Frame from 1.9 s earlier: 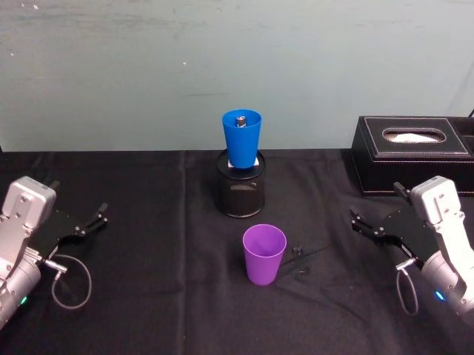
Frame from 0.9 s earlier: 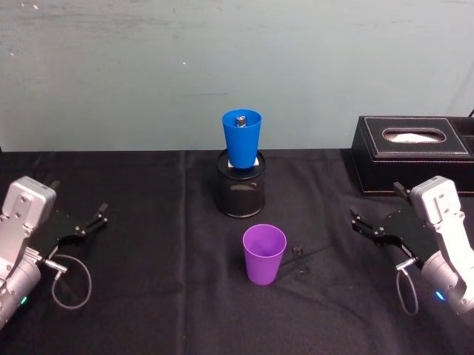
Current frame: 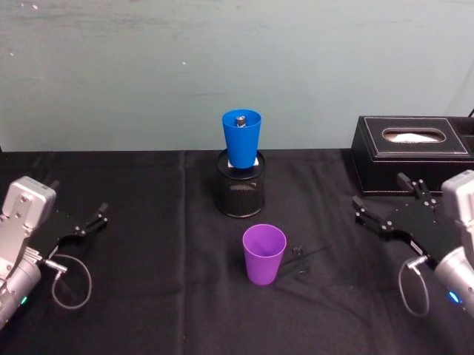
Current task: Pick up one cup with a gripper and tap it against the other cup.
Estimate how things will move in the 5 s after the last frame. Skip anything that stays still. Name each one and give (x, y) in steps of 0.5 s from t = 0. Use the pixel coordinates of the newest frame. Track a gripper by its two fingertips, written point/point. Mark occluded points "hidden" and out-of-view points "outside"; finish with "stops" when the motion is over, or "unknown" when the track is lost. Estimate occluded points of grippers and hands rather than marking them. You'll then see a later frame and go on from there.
purple plastic cup: (264, 254) (264, 254) (264, 254) (264, 254) (264, 252) (264, 250) (261, 251) (260, 252) (260, 252) (260, 252) (260, 238)
robot's right gripper: (355, 202)/(398, 179) (319, 290)/(350, 254) (283, 289)/(313, 253) (258, 268)/(289, 235) (246, 257)/(277, 226) (242, 250)/(274, 221) (239, 251)/(270, 223) (237, 249)/(269, 220) (236, 253)/(267, 224) (236, 252)/(266, 225) (238, 247)/(263, 225)

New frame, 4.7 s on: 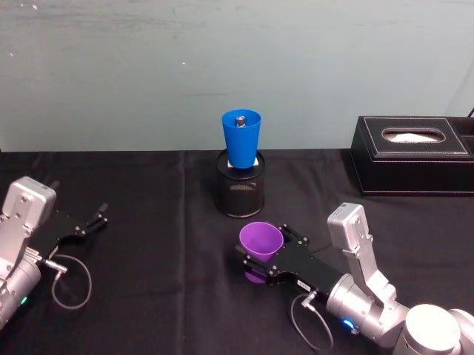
purple plastic cup: (260, 252) (259, 229) (258, 206) (258, 195) (258, 189) stops
robot's right gripper: (238, 250)/(264, 227) (239, 234)/(264, 211) (234, 202)/(261, 178) (232, 189)/(259, 166) (232, 183)/(260, 161) stops

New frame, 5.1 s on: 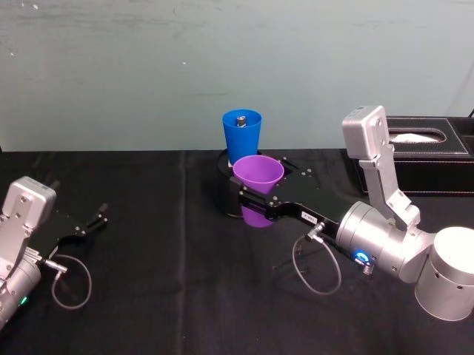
purple plastic cup: (258, 189) (258, 189) (258, 189) (258, 189) (258, 182) (254, 162) (248, 153) (247, 143) (247, 138) (247, 134) (247, 130)
robot's right gripper: (233, 183)/(260, 162) (233, 183)/(260, 162) (233, 183)/(260, 162) (233, 183)/(260, 162) (232, 176)/(259, 156) (230, 151)/(258, 137) (224, 143)/(252, 129) (223, 133)/(251, 119) (226, 123)/(254, 110) (226, 118)/(254, 105) (224, 118)/(252, 105)

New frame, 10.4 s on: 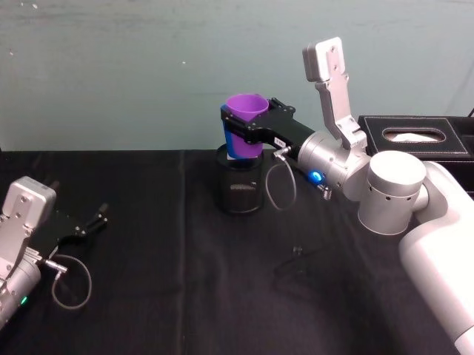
purple plastic cup: (247, 125) (250, 134) (252, 143) (254, 166) (255, 199) (257, 232) (258, 247) (258, 250) stops
robot's right gripper: (224, 114)/(253, 101) (224, 114)/(253, 101) (226, 129)/(255, 115) (228, 152)/(256, 135) (236, 192)/(264, 172) (235, 231)/(262, 210) (237, 241)/(263, 221) (237, 244)/(263, 224) (236, 245)/(263, 226) (233, 248)/(266, 224) (232, 249)/(267, 223)

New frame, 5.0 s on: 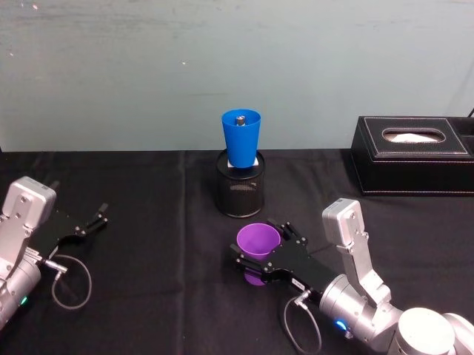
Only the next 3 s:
robot's right gripper: (232, 249)/(267, 223) (238, 222)/(276, 198) (289, 176)/(333, 163) (335, 190)/(383, 185) stops

